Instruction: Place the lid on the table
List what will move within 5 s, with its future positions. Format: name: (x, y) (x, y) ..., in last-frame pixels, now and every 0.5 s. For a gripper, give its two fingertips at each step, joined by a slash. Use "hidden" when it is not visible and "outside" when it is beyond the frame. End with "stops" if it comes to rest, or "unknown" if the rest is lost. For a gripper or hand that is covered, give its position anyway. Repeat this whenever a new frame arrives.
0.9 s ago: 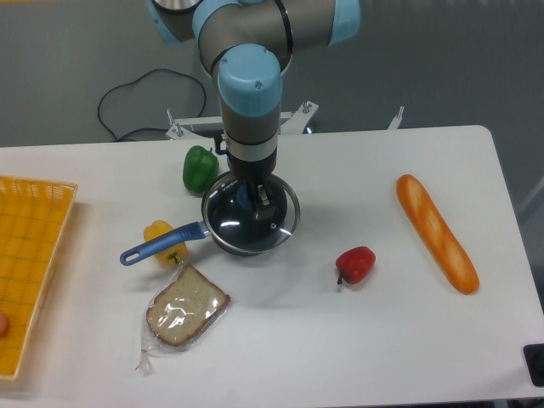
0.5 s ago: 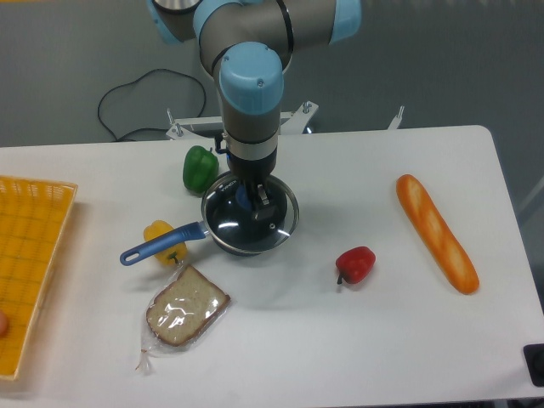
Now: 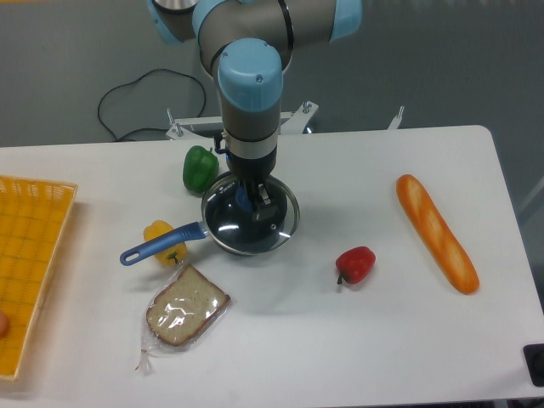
glass lid with blue knob: (250, 213) (255, 233) (260, 253) (265, 270) (269, 284) (273, 295) (278, 300) (284, 299) (286, 300) stops
gripper: (258, 215)/(247, 191) (263, 220)/(249, 198) (273, 250)/(254, 229) (276, 273)/(255, 254) (284, 283)/(260, 266) (287, 297)/(264, 280) (292, 298)/(270, 280) (296, 298)/(275, 281) (296, 301)/(275, 283) (299, 301)/(279, 282) (299, 303)/(279, 284)

